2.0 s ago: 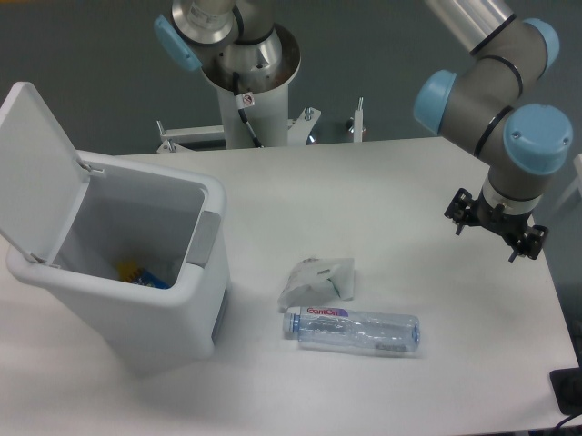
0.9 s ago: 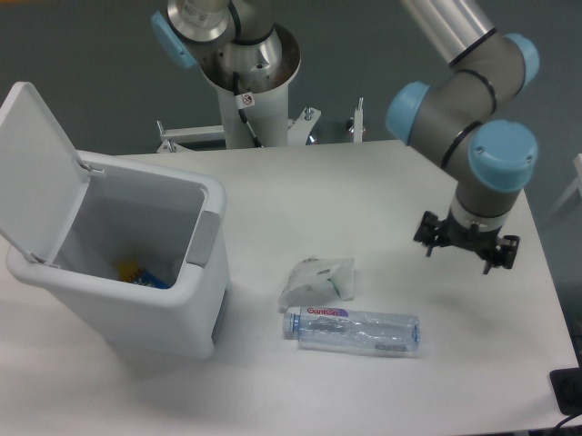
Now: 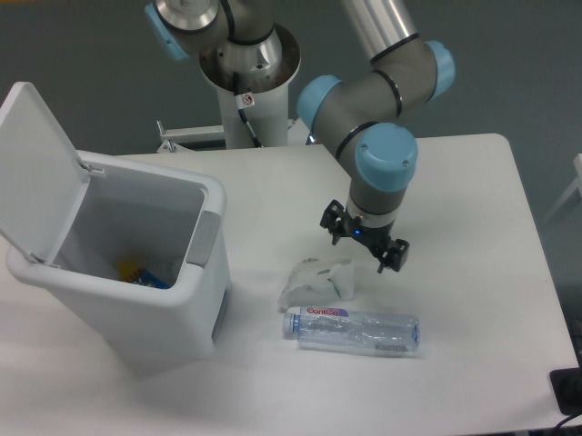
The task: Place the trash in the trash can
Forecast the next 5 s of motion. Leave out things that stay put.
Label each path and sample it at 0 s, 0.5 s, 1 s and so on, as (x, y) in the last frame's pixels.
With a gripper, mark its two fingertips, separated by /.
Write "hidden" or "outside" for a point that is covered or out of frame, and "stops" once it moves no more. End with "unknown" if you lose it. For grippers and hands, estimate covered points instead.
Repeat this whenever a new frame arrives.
crumpled white wrapper: (319, 282) (319, 282) (317, 288) (333, 288) (346, 276) (345, 263) (319, 250) (272, 240) (202, 236) (161, 231) (159, 254)
gripper: (381, 265)/(338, 240) (355, 282)/(323, 260) (334, 273)/(334, 273) (344, 268)/(344, 268) (348, 248)/(348, 248) (355, 241)/(355, 241) (330, 219)/(330, 219) (274, 203)/(274, 203) (199, 206)/(199, 206) (173, 197)/(161, 190) (183, 206)/(155, 191)

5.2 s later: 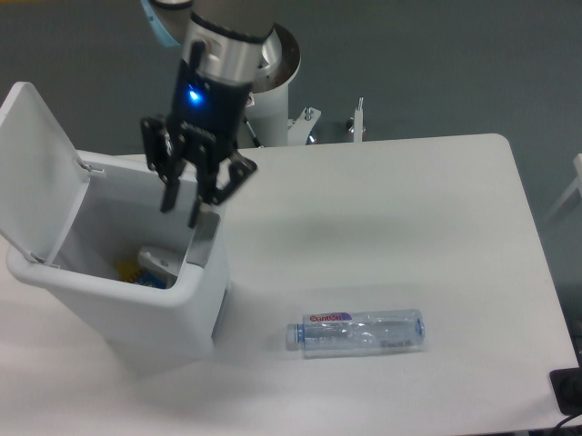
clear plastic bottle: (357, 332) (357, 332) (357, 332) (357, 332) (357, 332) (357, 332) (358, 332) (361, 329) (369, 321) (392, 325) (392, 330)
gripper: (188, 215)/(159, 199) (300, 270)/(264, 252) (370, 298)/(321, 269) (359, 321)/(316, 285) (338, 337)/(302, 298) (336, 344)/(304, 305) (329, 356)/(299, 318) (325, 354)/(302, 326) (323, 349)/(312, 338) (356, 360)/(342, 350) (373, 367)/(356, 358)

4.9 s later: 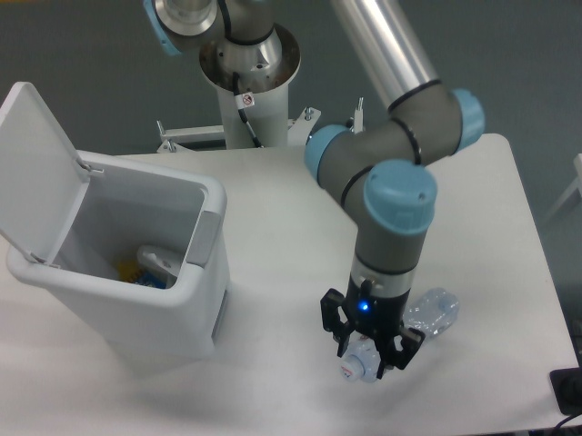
clear plastic bottle: (401, 333) (359, 319) (318, 304) (240, 264) (147, 211) (109, 191) (127, 240) (141, 265) stops
gripper: (367, 370)/(351, 361) (381, 371)/(361, 363) (322, 328)/(298, 315) (219, 259)/(195, 239) (107, 180)/(86, 157) (72, 165)/(46, 134) (107, 208)/(65, 154) (188, 228)/(136, 170) (351, 267)/(291, 222) (454, 295)/(390, 274) (482, 266)/(424, 248)

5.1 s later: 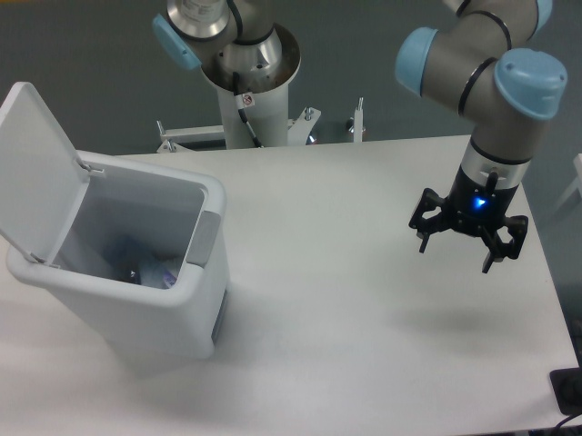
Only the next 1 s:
gripper: (483, 265)/(425, 246) (485, 257)/(433, 232) (479, 255)/(431, 227)

